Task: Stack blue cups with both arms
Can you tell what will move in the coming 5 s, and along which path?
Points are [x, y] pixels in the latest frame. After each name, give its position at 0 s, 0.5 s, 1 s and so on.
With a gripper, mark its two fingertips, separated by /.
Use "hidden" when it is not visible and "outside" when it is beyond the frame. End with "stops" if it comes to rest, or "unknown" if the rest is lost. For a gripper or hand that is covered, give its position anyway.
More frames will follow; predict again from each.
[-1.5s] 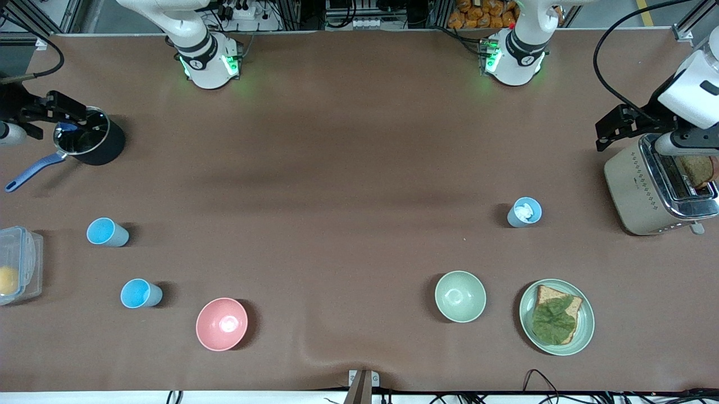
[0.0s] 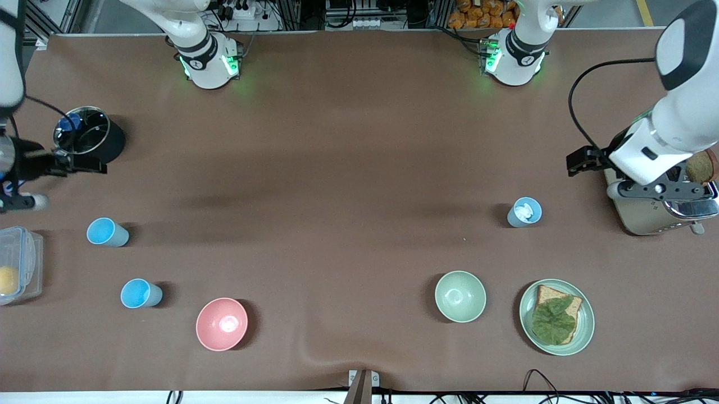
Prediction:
pale blue cup with white contents: [525, 212] [525, 212] [525, 212] [525, 212] [504, 208] [444, 196] [384, 183] [355, 172] [347, 171] stops
bright blue cup: [108, 232] [108, 232] [108, 232] [108, 232] [108, 232] [108, 232] [108, 232] [107, 234] [109, 236] [135, 231] [221, 209]
robot's left gripper: [570, 174]/[614, 175] [545, 195]/[581, 195] [529, 206]/[557, 206] [526, 212]/[549, 211] [531, 213]/[536, 213] [486, 218]/[487, 218] [398, 182]/[399, 182] [349, 156]/[350, 155] [346, 166]/[357, 164] [357, 188]/[390, 181] [436, 199]/[476, 192]
robot's right gripper: [69, 174]/[105, 171] [95, 205]/[126, 205] [92, 220]/[123, 219] [79, 227]/[113, 226] [66, 227]/[102, 228] [87, 233]/[119, 233] [97, 231]/[128, 232] [111, 232]/[125, 232] [113, 236]/[113, 236] [139, 230]/[140, 230] [234, 203]/[235, 203]

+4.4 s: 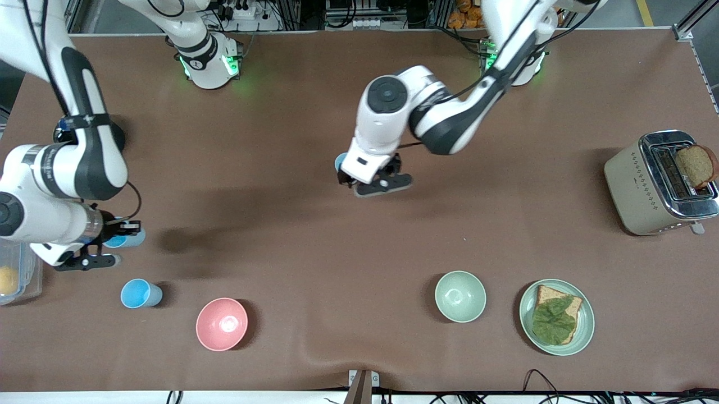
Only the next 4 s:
bright blue cup: [125, 233] [214, 211] [275, 190] [335, 169] [346, 165] stops
robot's left gripper: [350, 184]/[382, 178] [426, 200]/[465, 193] [525, 189]/[571, 184] [579, 187]/[628, 182] [601, 182]/[648, 177] [601, 181]/[649, 175] [602, 176]/[649, 170] [599, 169]/[648, 164] [593, 143]/[643, 139]
robot's right gripper: [133, 232]/[134, 232] [224, 208]/[224, 208] [318, 165]/[319, 165] [348, 160]/[349, 160] [354, 161]/[354, 161] [349, 160]/[359, 163] [288, 174]/[322, 180] [156, 201]/[192, 202] [78, 174]/[118, 176]

